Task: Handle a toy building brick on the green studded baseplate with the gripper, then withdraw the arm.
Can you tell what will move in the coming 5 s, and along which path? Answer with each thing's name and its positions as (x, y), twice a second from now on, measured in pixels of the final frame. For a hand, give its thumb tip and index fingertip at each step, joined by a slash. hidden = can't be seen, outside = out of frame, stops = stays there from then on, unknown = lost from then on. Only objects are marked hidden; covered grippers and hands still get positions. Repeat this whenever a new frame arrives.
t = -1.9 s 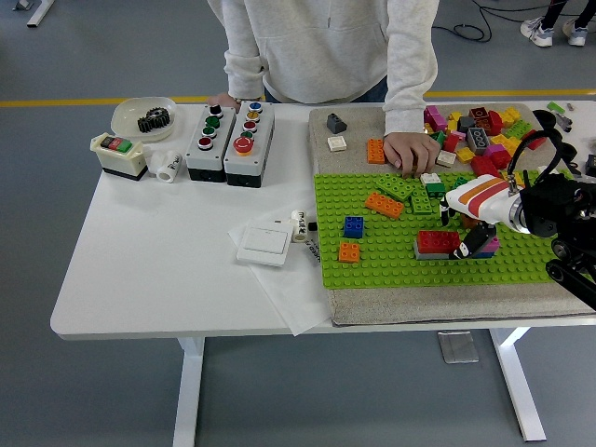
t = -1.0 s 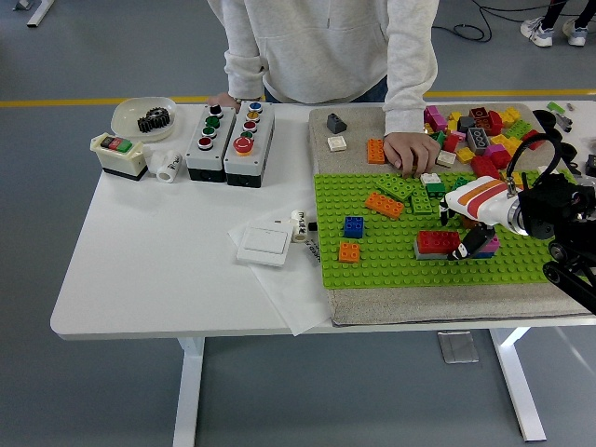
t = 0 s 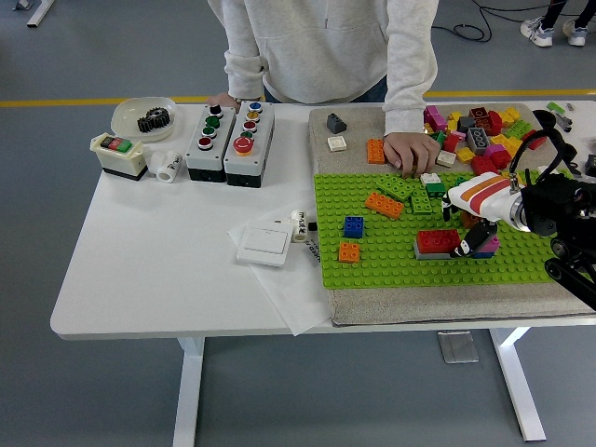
five-fingered robot hand: (452, 255)/(446, 221) (453, 258)/(447, 223) (453, 248)/(444, 212) (437, 239)/(432, 200) (439, 244)/(436, 216) (432, 261)/(428, 239) (427, 264)/(425, 242) (430, 267)/(429, 245) (433, 269)/(431, 247) (435, 272)/(433, 250) (435, 274)/(433, 252)
human hand on the left: (237, 110)/(210, 106) (237, 110)/(210, 106) (237, 110)/(210, 106) (237, 110)/(210, 106) (237, 110)/(210, 106) (237, 110)/(210, 106) (237, 110)/(210, 106) (237, 110)/(210, 106) (237, 110)/(210, 106) (237, 110)/(210, 106) (241, 95)/(223, 94)

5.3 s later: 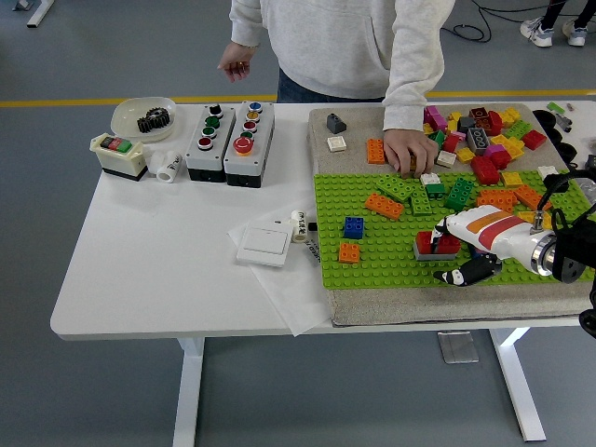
five-fingered robot hand: (434, 275)/(432, 253) (434, 276)/(433, 255) (433, 278)/(432, 256) (434, 279)/(432, 258) (435, 274)/(434, 252) (438, 258)/(437, 236) (451, 196)/(453, 172) (509, 163)/(507, 136) (551, 150)/(546, 119) outside outside
human hand on the left: (248, 73)/(242, 78) (250, 77)/(246, 83) (229, 70)/(223, 75) (161, 33)/(154, 37) outside outside outside outside outside outside outside
human hand on the right: (397, 169)/(404, 175) (388, 167)/(402, 187) (376, 152)/(389, 173) (322, 81)/(339, 83) (102, 63)/(107, 67) outside outside outside outside outside outside

